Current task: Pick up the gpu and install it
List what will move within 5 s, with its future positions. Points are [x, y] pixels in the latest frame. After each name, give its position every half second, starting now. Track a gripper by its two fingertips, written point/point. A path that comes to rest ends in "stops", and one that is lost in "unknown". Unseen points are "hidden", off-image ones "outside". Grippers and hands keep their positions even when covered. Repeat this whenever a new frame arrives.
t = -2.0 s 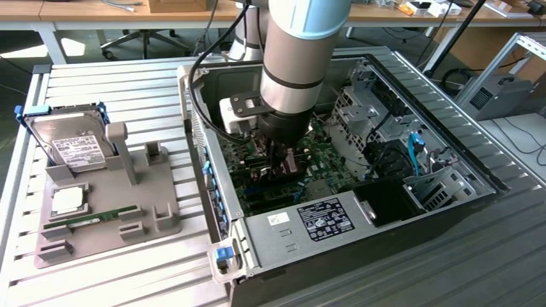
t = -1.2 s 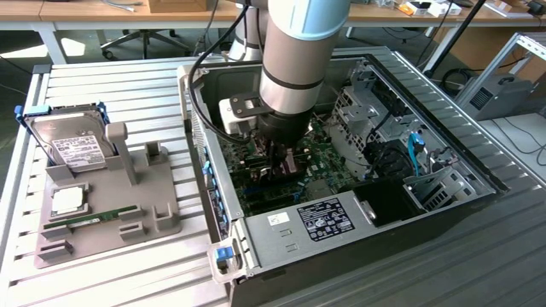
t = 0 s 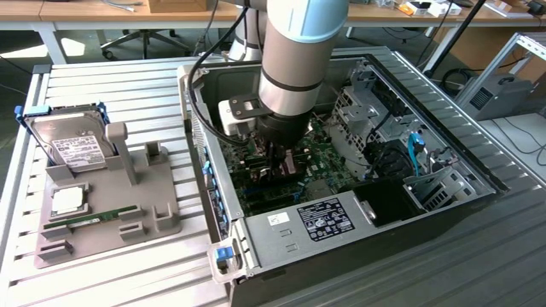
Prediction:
gripper: [269, 166]/[272, 174] [269, 166]/[272, 174] [269, 166]/[272, 174] [269, 166]/[272, 174] [268, 163]/[273, 176] [268, 163]/[273, 177] [268, 160]/[273, 174] [270, 154]/[275, 169] [271, 147]/[277, 162] [273, 139]/[279, 154] [273, 138]/[279, 153]

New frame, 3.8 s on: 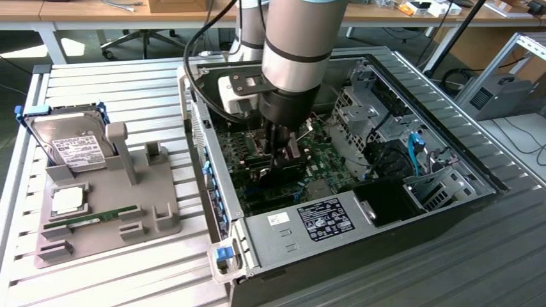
gripper: [271, 150]/[276, 165] [272, 142]/[278, 157] [273, 138]/[279, 153] [273, 138]/[279, 153] [273, 138]/[279, 153] [274, 139]/[278, 152] [276, 145]/[276, 146] [275, 146]/[275, 146] [271, 146]/[271, 147] stops

